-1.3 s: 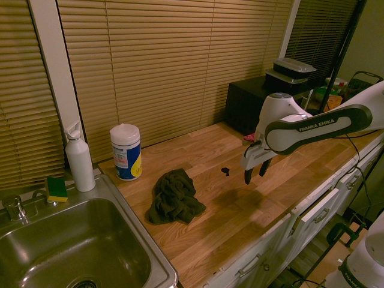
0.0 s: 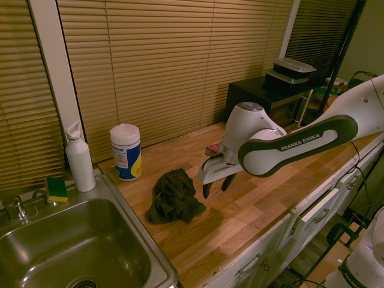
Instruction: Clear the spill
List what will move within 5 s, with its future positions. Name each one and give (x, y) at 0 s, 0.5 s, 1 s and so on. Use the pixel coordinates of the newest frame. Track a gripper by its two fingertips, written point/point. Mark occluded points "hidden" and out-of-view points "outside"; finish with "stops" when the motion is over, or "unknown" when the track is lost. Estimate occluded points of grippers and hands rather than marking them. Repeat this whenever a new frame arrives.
dark green cloth: (175, 198) (175, 198) (175, 198) (176, 198) (177, 198) (179, 197) (183, 194) (203, 178) (222, 169) (234, 166) (227, 174)
gripper: (225, 188)/(208, 195) (204, 186)/(186, 192) (190, 183)/(172, 188) (187, 187)/(169, 192) (184, 187)/(171, 191) (182, 186)/(174, 189) (185, 183)/(180, 185) (204, 168)/(200, 170) (228, 159)/(224, 161) (247, 156)/(243, 157) (232, 164)/(228, 165)

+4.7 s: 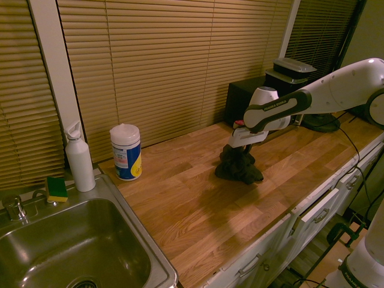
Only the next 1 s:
dark green cloth: (238, 165) (217, 183) (193, 202)
gripper: (246, 157)/(242, 158) (218, 174)/(213, 176) (192, 190)/(187, 193)

